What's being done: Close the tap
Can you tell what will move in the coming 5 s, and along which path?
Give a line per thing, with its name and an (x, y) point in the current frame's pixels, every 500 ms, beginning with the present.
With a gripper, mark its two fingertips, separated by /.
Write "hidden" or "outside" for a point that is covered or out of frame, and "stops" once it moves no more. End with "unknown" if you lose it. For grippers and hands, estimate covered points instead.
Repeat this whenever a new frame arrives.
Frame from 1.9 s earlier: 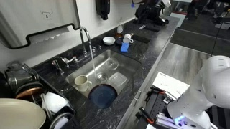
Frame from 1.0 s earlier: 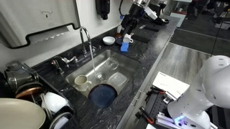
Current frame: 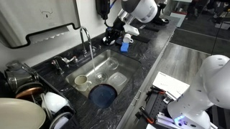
gripper: (108, 43)/(106, 43) (107, 44)/(106, 44) (98, 46)/(98, 46) (98, 42)/(98, 42) (98, 45)/(98, 45) (97, 47)/(97, 47) (98, 45)/(98, 45) (102, 43)/(102, 43) (107, 39)/(107, 39) (112, 39)/(112, 39) (111, 43)/(111, 43)

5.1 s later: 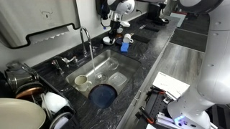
gripper: (111, 43)/(111, 43) (105, 45)/(105, 45) (100, 47)/(100, 47) (100, 46)/(100, 46) (100, 45)/(100, 45) (98, 44)/(98, 44) (99, 44)/(99, 44) (99, 44)/(99, 44) (100, 43)/(100, 43) (103, 44)/(103, 44) (101, 43)/(100, 43)

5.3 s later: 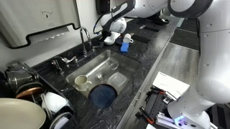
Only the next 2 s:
gripper: (100, 44)/(99, 44) (99, 42)/(99, 42) (98, 42)/(98, 42) (99, 42)/(99, 42) (102, 39)/(102, 39)

